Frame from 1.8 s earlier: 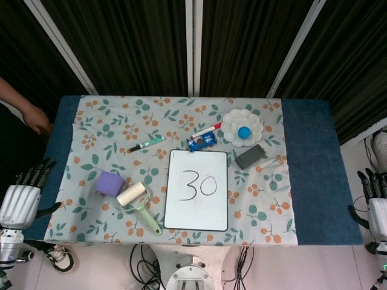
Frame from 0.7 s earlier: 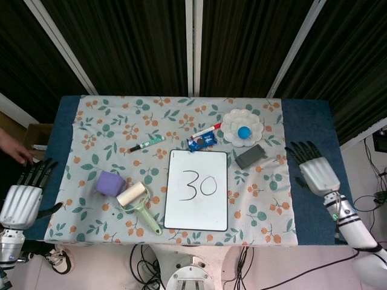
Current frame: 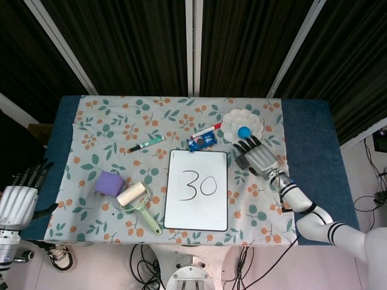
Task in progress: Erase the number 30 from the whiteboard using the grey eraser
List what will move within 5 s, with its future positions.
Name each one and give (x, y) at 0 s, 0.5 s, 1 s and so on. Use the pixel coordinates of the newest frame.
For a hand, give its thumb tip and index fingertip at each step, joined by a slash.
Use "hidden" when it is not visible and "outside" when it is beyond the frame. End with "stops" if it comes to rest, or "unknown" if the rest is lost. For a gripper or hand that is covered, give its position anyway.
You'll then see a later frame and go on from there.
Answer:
grey eraser: (250, 156) (250, 156) (250, 156) (250, 157) (249, 157) (234, 173) (218, 193) (214, 192) (206, 182) (191, 174) (179, 174)
left robot hand: (57, 204)/(53, 163) (58, 203)/(54, 162) (59, 203)/(54, 162) (60, 203)/(55, 162) (59, 203)/(55, 162) (57, 203)/(51, 162) (53, 204)/(47, 163) (51, 204)/(43, 163) (48, 204)/(39, 164) (44, 205)/(35, 164) (44, 204)/(34, 164)
right robot hand: (249, 167)/(233, 144) (249, 166)/(236, 148) (249, 166)/(238, 151) (250, 166)/(240, 152) (249, 165)/(239, 152) (236, 181)/(223, 169) (222, 201)/(206, 192) (218, 200)/(201, 191) (209, 191)/(194, 181) (194, 182)/(179, 171) (182, 183)/(166, 172)

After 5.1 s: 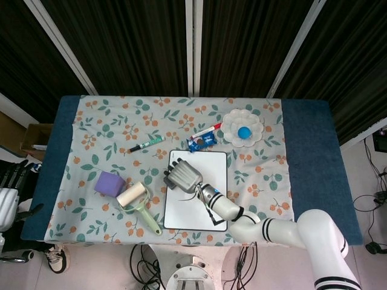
grey eraser: (178, 175) (195, 196) (209, 191) (212, 180) (197, 186) (191, 197) (193, 186) (190, 189) (196, 200) (218, 181) (230, 170)
left robot hand: (44, 204)/(33, 164) (50, 204)/(41, 164) (51, 204)/(43, 163) (50, 204)/(42, 163) (47, 204)/(39, 163) (47, 204)/(39, 163) (45, 204)/(37, 163) (46, 204)/(38, 163) (48, 204)/(40, 164) stops
right robot hand: (180, 184)/(164, 173) (200, 204)/(182, 196) (213, 198)/(196, 190) (215, 188)/(200, 178) (201, 194)/(185, 185) (195, 205)/(178, 197) (196, 194)/(180, 185) (194, 197)/(178, 189) (200, 207)/(183, 201) (220, 189)/(205, 180) (232, 178)/(219, 167)

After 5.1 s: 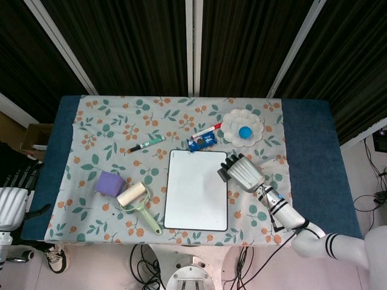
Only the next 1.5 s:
grey eraser: (232, 168) (266, 171) (273, 176) (272, 178)
right robot hand: (234, 177)/(221, 165) (267, 180)/(256, 165) (276, 187)/(259, 163) (298, 189)/(285, 158)

